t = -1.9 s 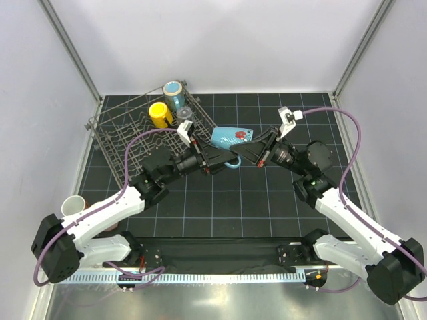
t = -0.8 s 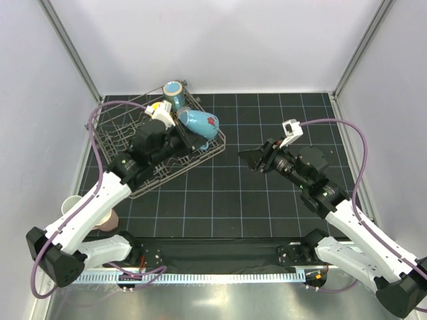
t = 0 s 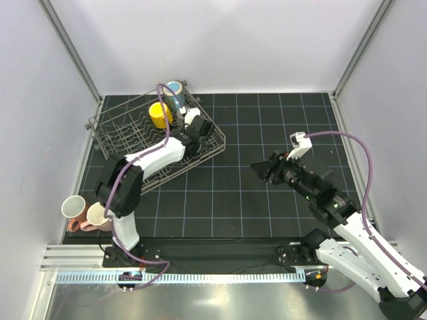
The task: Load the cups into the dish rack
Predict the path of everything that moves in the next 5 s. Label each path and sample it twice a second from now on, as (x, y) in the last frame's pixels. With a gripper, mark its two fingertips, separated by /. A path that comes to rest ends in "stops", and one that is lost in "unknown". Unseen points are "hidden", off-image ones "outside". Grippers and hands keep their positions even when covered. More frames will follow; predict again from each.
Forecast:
robot's left gripper: (196, 146)/(198, 145) (202, 140)/(204, 140) (193, 146)/(208, 141) (182, 145)/(199, 138) (115, 172)/(133, 156) (86, 195)/(100, 179) (81, 205)/(94, 190) (79, 207)/(90, 192) (82, 207)/(91, 196) (81, 208)/(88, 198) (84, 203)/(84, 203)
robot's right gripper: (252, 164)/(264, 163) (253, 166)/(264, 164) (250, 170)/(260, 167) (244, 182)/(254, 178) (239, 187)/(248, 182) stops

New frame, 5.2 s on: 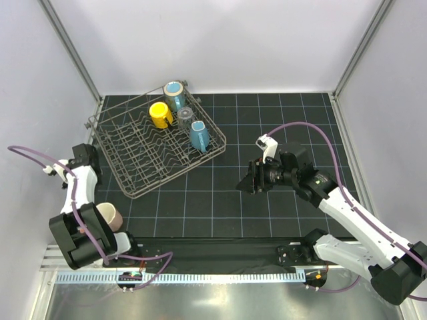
coral mug with yellow flower: (77, 212) hidden (141, 158) (175, 151) (179, 142) (181, 142) (176, 142) (174, 143) (173, 122) (178, 135) (180, 141)
robot's left gripper: (83, 202)/(83, 202) (78, 177)/(78, 177) (128, 150)/(128, 150) (166, 143)/(166, 143) (166, 137)/(166, 137) (167, 137)/(167, 137) (164, 139)/(164, 139) (158, 158)/(153, 150) (128, 179)/(135, 164) (119, 193)/(133, 176) (113, 195)/(127, 179)
robot's right gripper: (237, 187)/(246, 183) (235, 184)/(245, 180) (229, 178)/(238, 173) (211, 188)/(217, 176) (190, 184)/(193, 169) (176, 172)/(178, 162) (175, 164)/(175, 161) (174, 165)/(174, 163) (175, 139)/(177, 138) (184, 148)/(186, 147) (185, 150)/(187, 149)

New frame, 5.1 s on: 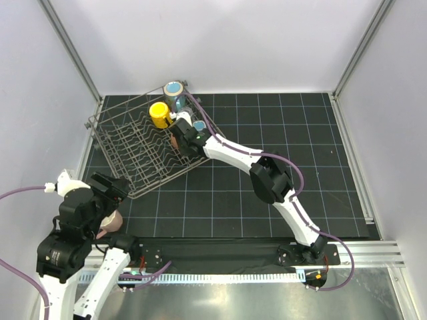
robot's left gripper: (112, 196)/(126, 180) (106, 198)/(122, 182) (103, 200)/(121, 182) (92, 205)/(105, 187) (81, 210)/(90, 194) (76, 213)/(84, 198) (78, 214)/(85, 200) (74, 216)/(81, 202) (74, 216)/(81, 203) (75, 216)/(82, 202) (77, 215)/(84, 201)
robot's right gripper: (185, 151)/(187, 150) (184, 156)/(186, 155) (175, 159)/(186, 155) (160, 154)/(175, 147) (114, 196)/(129, 185) (110, 217)/(125, 209) (109, 219)/(125, 214) (111, 214)/(126, 210) (114, 212)/(123, 209) (123, 214)/(123, 213) (124, 212)/(125, 212)

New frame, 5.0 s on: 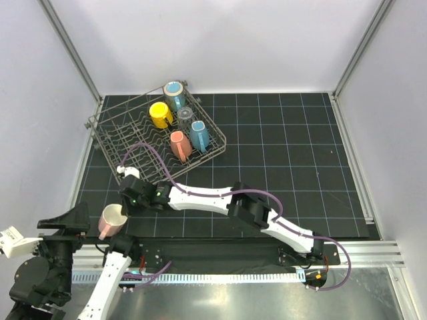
pale pink mug: (112, 220) (112, 206) (108, 191) (134, 158) (169, 133) (173, 134) (169, 140) (166, 141) (165, 143) (150, 132) (137, 129)
robot's left gripper: (77, 215)/(84, 201) (82, 210)/(90, 196) (93, 201)/(99, 189) (133, 174)/(138, 164) (168, 164)/(170, 151) (175, 157)/(173, 144) (188, 159)/(186, 149) (182, 156)/(180, 149) (182, 155)/(182, 154) (163, 148)/(164, 147) (139, 147)/(141, 146)
robot's right gripper: (124, 212)/(124, 212) (123, 200)/(123, 200) (120, 188)/(120, 188) (143, 150)/(143, 150) (189, 125)/(189, 125) (187, 126)/(187, 126) (180, 132)/(180, 131) (179, 134)/(179, 134) (177, 135)/(178, 133) (198, 144)/(208, 141) (227, 161)/(238, 158)

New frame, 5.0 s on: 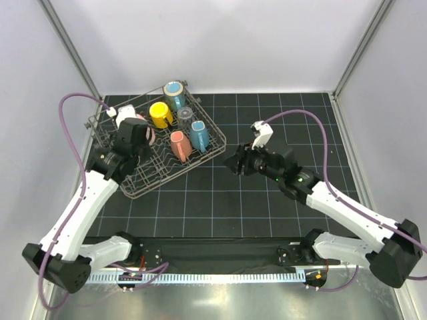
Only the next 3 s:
pale pink mug: (137, 129) hidden hidden hidden (125, 138) stops
robot's left gripper: (143, 148)/(145, 147) (133, 149)/(134, 148) (133, 147)/(135, 146) (134, 149)/(135, 148) (128, 154)/(141, 142) (138, 153)/(153, 136) (174, 184)/(188, 176)
robot's right gripper: (225, 161)/(236, 158) (236, 162)/(248, 159) (242, 163)/(254, 159) (244, 162)/(256, 158) (243, 164)/(254, 160) (239, 171)/(255, 166) (238, 178)/(258, 175)

